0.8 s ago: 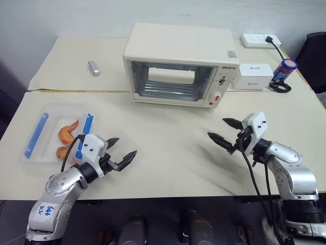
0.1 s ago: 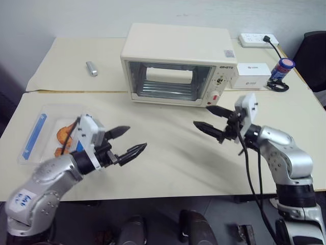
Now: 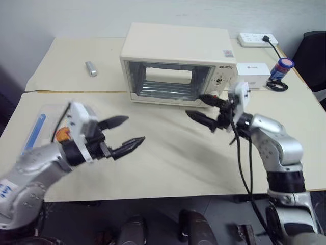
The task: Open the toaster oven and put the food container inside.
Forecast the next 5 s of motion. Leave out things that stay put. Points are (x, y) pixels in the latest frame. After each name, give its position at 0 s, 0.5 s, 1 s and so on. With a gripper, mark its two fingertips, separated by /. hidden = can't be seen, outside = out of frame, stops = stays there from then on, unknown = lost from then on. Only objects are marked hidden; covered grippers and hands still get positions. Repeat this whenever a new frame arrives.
glass toaster oven door: (171, 83) (171, 83) (165, 96) (164, 107) (167, 115) (166, 121) stops
clear food container with blue clips: (58, 135) (58, 135) (53, 137) (53, 137) (58, 135) (58, 135) (58, 135) (58, 135) (58, 135) (61, 136) (129, 116)
left gripper: (129, 117)/(145, 137) (110, 96)/(127, 120) (119, 84)/(127, 95) (131, 89)/(133, 91) (142, 115)/(144, 117) (115, 129)/(125, 127) (49, 150)/(73, 137) (41, 150)/(46, 152) (43, 159)/(45, 164) (41, 155)/(43, 158) (101, 117)/(103, 120)
right gripper: (199, 96)/(185, 111) (189, 84)/(173, 95) (182, 101)/(168, 117) (187, 118)/(176, 136) (208, 121)/(199, 141) (206, 110)/(202, 134) (185, 107)/(189, 131) (179, 110)/(185, 135) (184, 103)/(186, 130) (195, 102)/(196, 127) (205, 108)/(203, 132)

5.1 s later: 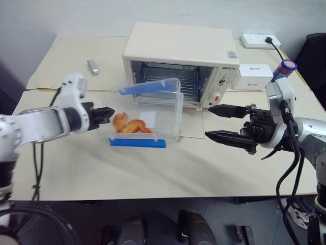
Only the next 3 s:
glass toaster oven door: (166, 121) (166, 121) (166, 121) (166, 121) (162, 121) (161, 120) (160, 111)
clear food container with blue clips: (143, 112) (163, 112) (163, 112) (166, 111) (165, 86) (164, 81) (163, 80)
left gripper: (113, 110)/(115, 112) (142, 101)/(143, 103) (124, 84)/(127, 86) (138, 138)/(140, 141) (140, 88)/(143, 91) (114, 75)/(118, 86) (106, 71)/(115, 92)
right gripper: (207, 109)/(204, 133) (217, 116)/(211, 139) (209, 128)/(204, 146) (179, 146)/(178, 148) (180, 105)/(178, 107) (190, 139)/(189, 141) (193, 123)/(192, 125)

